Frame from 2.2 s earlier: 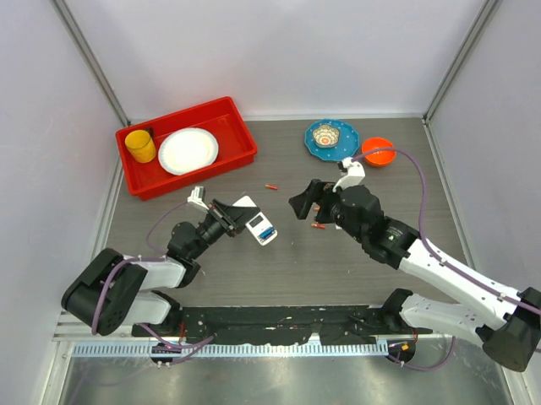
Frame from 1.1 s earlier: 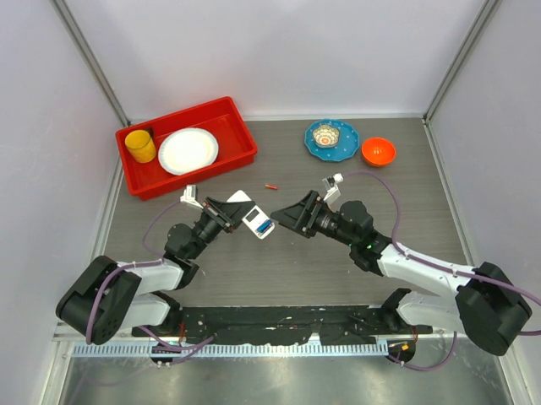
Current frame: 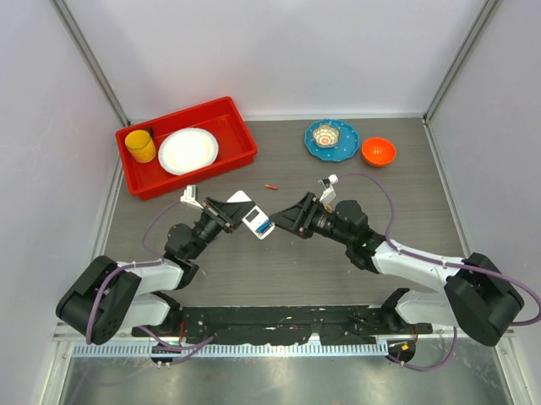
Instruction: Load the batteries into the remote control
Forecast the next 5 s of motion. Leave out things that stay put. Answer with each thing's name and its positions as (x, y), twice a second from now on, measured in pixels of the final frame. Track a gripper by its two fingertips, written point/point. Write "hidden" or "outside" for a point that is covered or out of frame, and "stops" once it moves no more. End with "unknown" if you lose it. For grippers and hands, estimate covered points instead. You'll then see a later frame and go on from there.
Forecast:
robot's right gripper: (270, 218)/(276, 223) (268, 219)/(273, 223) (266, 222)/(269, 224) (264, 221)/(267, 223) (260, 222)/(264, 223) (259, 221)/(264, 221) (261, 223)/(266, 222) (261, 222)/(266, 220) (258, 222)/(271, 218) (264, 220)/(279, 217) (267, 224)/(275, 226)

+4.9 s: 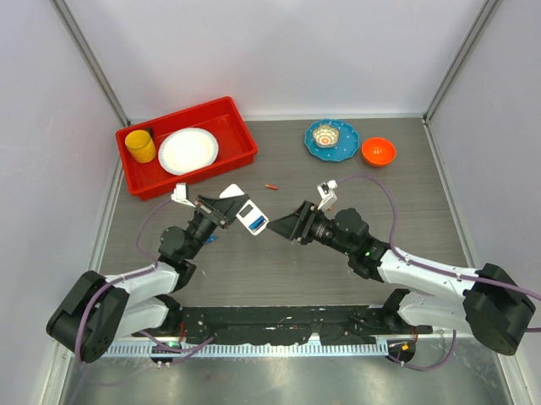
white remote control: (244, 209) (243, 209) (243, 208) (243, 208) (244, 210) (249, 217) (254, 225) (257, 230) (255, 231) stops
robot's left gripper: (247, 196)/(247, 195) (247, 195)/(247, 194) (247, 195)/(247, 193) (247, 195)/(247, 194) (246, 194)/(245, 193) (247, 195)/(246, 193) (260, 204)/(261, 203) (264, 218)/(265, 216) (261, 218)/(261, 217) stops
robot's right gripper: (268, 225)/(276, 226) (265, 218)/(271, 220) (261, 216)/(267, 218) (260, 215)/(263, 216) (258, 215)/(261, 215) (270, 203)/(281, 204) (316, 194)/(338, 200) (338, 214)/(356, 219) (333, 217)/(355, 222) (334, 221)/(354, 225) (336, 221)/(351, 223)

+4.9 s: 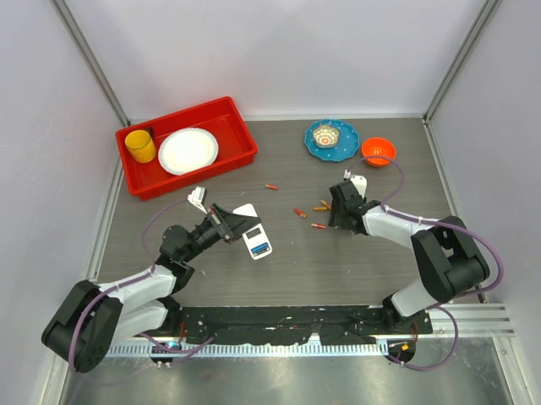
white remote control: (252, 231) (249, 231) (234, 236) (235, 237) (231, 234) (225, 231) (219, 228) stops
robot's left gripper: (259, 219)/(259, 218) (255, 218)/(255, 217) (240, 221)/(240, 221) (240, 222)/(240, 222) (233, 218)/(233, 218) (221, 209)/(221, 209) (221, 210)/(222, 210) stops
robot's right gripper: (336, 221)/(351, 223) (318, 211)/(333, 209) (293, 243)/(301, 230) (293, 244)/(300, 230) (260, 242)/(276, 230) (241, 265)/(259, 245) (241, 271)/(256, 250) (243, 271)/(251, 257) (271, 259)/(278, 245) (293, 230)/(297, 216) (299, 249)/(300, 235)

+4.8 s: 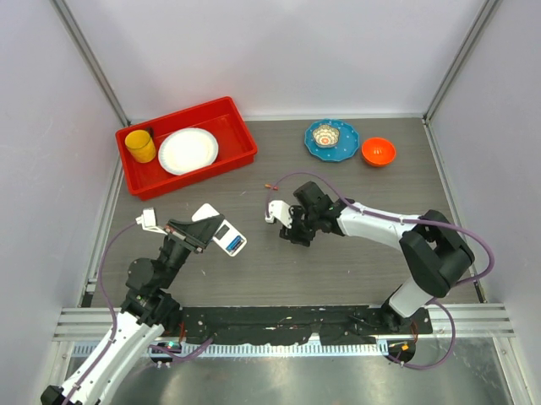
white remote control: (219, 230) (219, 230) (220, 230) (225, 232) (231, 234) stops
robot's left gripper: (221, 214)/(222, 214) (222, 215)/(223, 215) (222, 215)/(222, 215) (226, 218)/(226, 217) (234, 222)/(235, 220) stops
robot's right gripper: (293, 241)/(295, 227) (301, 248)/(302, 239) (280, 228)/(292, 203) (289, 210)/(311, 213) (307, 228)/(329, 234) (306, 235)/(329, 240) (303, 233)/(325, 238) (301, 232)/(323, 237) (302, 235)/(325, 240) (302, 234)/(324, 238) (292, 232)/(316, 235)

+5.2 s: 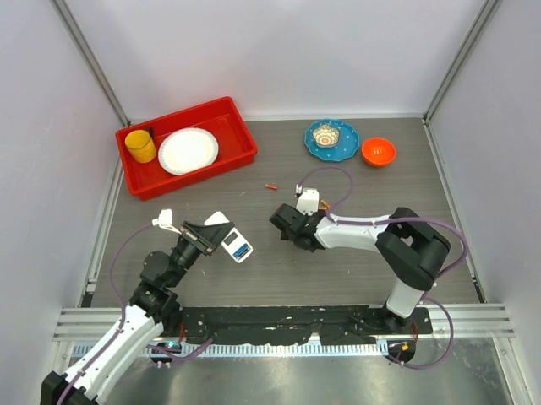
white battery cover: hidden hidden (263, 226) (263, 226) (263, 226) (263, 226) hidden hidden (288, 235) stops
robot's right gripper: (291, 232)/(313, 234) (290, 231)/(304, 231) (297, 232)/(299, 232) (280, 235)/(299, 233) (262, 225)/(286, 223) (251, 225)/(275, 221) (258, 224)/(274, 221) (282, 232)/(296, 230) (285, 236)/(311, 232) (291, 239)/(316, 239) (286, 234)/(310, 234)

